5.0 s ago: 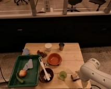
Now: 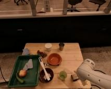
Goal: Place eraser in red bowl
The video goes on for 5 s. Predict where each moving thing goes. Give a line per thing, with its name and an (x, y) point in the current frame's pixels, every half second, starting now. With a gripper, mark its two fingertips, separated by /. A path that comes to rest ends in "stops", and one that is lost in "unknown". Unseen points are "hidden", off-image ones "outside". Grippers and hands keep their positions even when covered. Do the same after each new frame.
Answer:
robot's right gripper: (85, 85)/(75, 72) (85, 84)/(75, 72) (85, 84)/(76, 72) (85, 84)/(76, 71) (86, 84)/(76, 71) (86, 84)/(76, 71) (86, 84)/(76, 71) stops

